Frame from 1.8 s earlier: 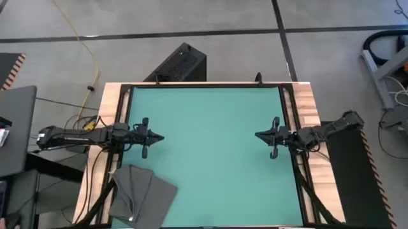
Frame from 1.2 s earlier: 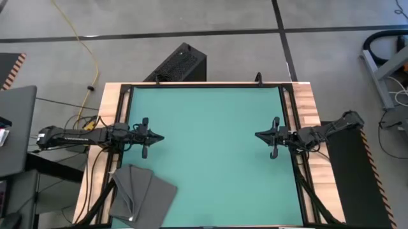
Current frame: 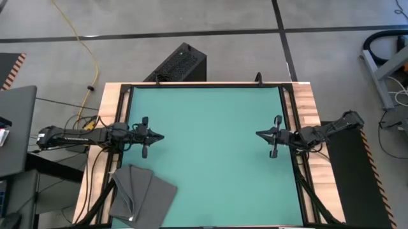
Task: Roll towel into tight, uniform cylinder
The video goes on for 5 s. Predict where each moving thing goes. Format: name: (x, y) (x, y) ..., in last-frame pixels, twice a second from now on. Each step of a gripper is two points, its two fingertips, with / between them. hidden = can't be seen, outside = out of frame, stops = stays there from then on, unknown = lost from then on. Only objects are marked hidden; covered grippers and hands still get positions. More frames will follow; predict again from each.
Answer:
robot's left gripper: (165, 137)/(165, 137) (165, 136)/(165, 136) (165, 135)/(165, 135) (164, 128)/(164, 129) (158, 133)/(155, 141) (151, 132)/(151, 139) (149, 130)/(149, 137) (140, 142)/(142, 148) (145, 162)/(145, 169) (144, 164)/(142, 172) (144, 170)/(142, 178)
robot's right gripper: (255, 134)/(255, 132) (256, 131)/(256, 130) (258, 129)/(258, 128) (259, 128)/(260, 125) (250, 136)/(252, 123) (211, 157)/(210, 143) (169, 177)/(164, 165) (178, 172)/(172, 162) (195, 160)/(190, 147) (200, 161)/(195, 149) (199, 161)/(194, 149)

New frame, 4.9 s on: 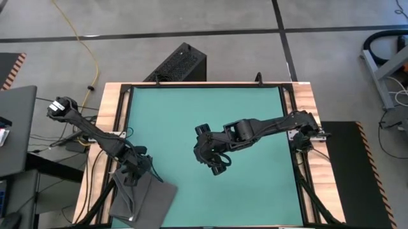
dark grey towel: (142, 197) (144, 197) (146, 196) (151, 193) (164, 187) (176, 180) (180, 177) stops
robot's left gripper: (145, 170)/(142, 178) (146, 172)/(145, 178) (145, 173)/(145, 174) (161, 167)/(161, 167) (181, 156)/(181, 156) (183, 157)/(183, 157) (184, 155)/(184, 155) (185, 159)/(185, 159) (190, 158)/(190, 158) (190, 158)/(190, 158) (186, 161)/(186, 161)
robot's right gripper: (199, 161)/(194, 149) (200, 162)/(195, 149) (204, 168)/(200, 154) (210, 174)/(210, 161) (204, 176)/(203, 163) (198, 172)/(194, 160) (194, 170)/(186, 163) (191, 168)/(182, 163) (193, 171)/(184, 165) stops

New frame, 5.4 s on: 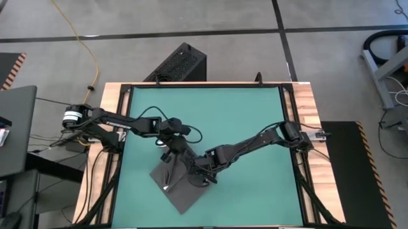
robot's left gripper: (189, 153)/(188, 154) (183, 152)/(178, 161) (173, 162)/(173, 171) (170, 159)/(174, 165) (171, 157)/(175, 164) (171, 157)/(175, 164) (171, 157)/(175, 165) (173, 163)/(176, 171) (179, 167)/(181, 175) (181, 166)/(183, 174) (178, 163)/(179, 166)
robot's right gripper: (194, 169)/(186, 164) (198, 167)/(190, 160) (200, 165)/(192, 158) (198, 165)/(190, 157) (196, 170)/(188, 163) (195, 162)/(187, 156) (191, 158)/(186, 152) (188, 152)/(187, 152) (187, 148)/(187, 147) stops

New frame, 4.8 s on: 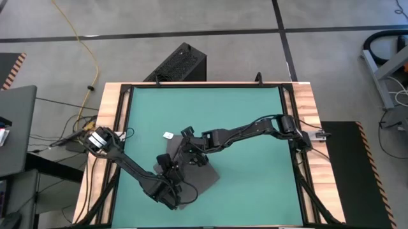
dark grey towel: (186, 171) (186, 170) (186, 170) (191, 165) (194, 158) (194, 153) (194, 152) (195, 150) (195, 147) (196, 143) (195, 143)
robot's left gripper: (179, 163)/(181, 169) (176, 162)/(176, 162) (165, 160)/(166, 162) (172, 157)/(173, 160) (180, 158)/(182, 167) (184, 150)/(186, 159) (185, 145)/(188, 153) (187, 140)/(188, 142) (187, 141)/(187, 141) (177, 131)/(177, 131) (174, 125)/(174, 125)
robot's right gripper: (186, 148)/(186, 147) (186, 151)/(186, 150) (187, 148)/(187, 147) (191, 136)/(190, 135) (195, 125)/(195, 124) (193, 124)/(193, 124) (192, 127)/(192, 126) (192, 128)/(192, 128) (198, 118)/(198, 117) (205, 113)/(205, 112) (212, 134)/(212, 133)

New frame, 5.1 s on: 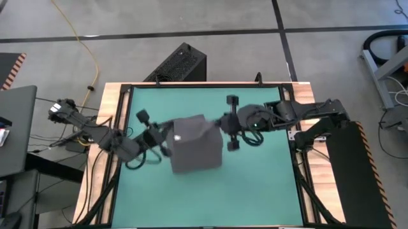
dark grey towel: (195, 143) (192, 108) (188, 77) (197, 128) (201, 156) (200, 153) (200, 153) (200, 155) (200, 154) (200, 158) (200, 164)
robot's left gripper: (174, 119)/(174, 119) (163, 53)/(163, 53) (165, 45)/(165, 45) (178, 128)/(178, 128) (183, 150)/(183, 150) (174, 139)/(174, 139) (179, 150)/(179, 150) (180, 150)/(180, 150) (183, 147)/(183, 147) (186, 168)/(186, 168) (179, 185)/(179, 185)
robot's right gripper: (211, 123)/(211, 122) (212, 50)/(212, 50) (218, 55)/(218, 54) (220, 137)/(221, 136) (212, 151)/(212, 150) (209, 133)/(209, 132) (212, 152)/(212, 151) (213, 150)/(213, 149) (212, 148)/(212, 147) (215, 174)/(215, 173) (216, 193)/(216, 192)

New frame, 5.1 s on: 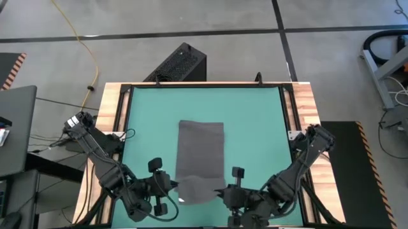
dark grey towel: (200, 165) (200, 176) (200, 168) (200, 162) (200, 158) stops
robot's left gripper: (179, 185)/(179, 185) (175, 207)/(175, 207) (178, 189)/(178, 189) (180, 160)/(180, 160) (183, 144)/(183, 144) (181, 140)/(181, 140) (184, 138)/(184, 138) (184, 135)/(184, 135) (182, 126)/(185, 134) (180, 140)/(182, 148) (184, 150)/(186, 158)
robot's right gripper: (215, 194)/(215, 193) (220, 218)/(220, 217) (212, 198)/(212, 197) (214, 163)/(214, 163) (219, 143)/(219, 143) (220, 137)/(220, 136) (218, 133)/(218, 132) (217, 136)/(217, 132) (217, 131)/(218, 122) (215, 125)/(215, 116) (200, 151)/(197, 142)

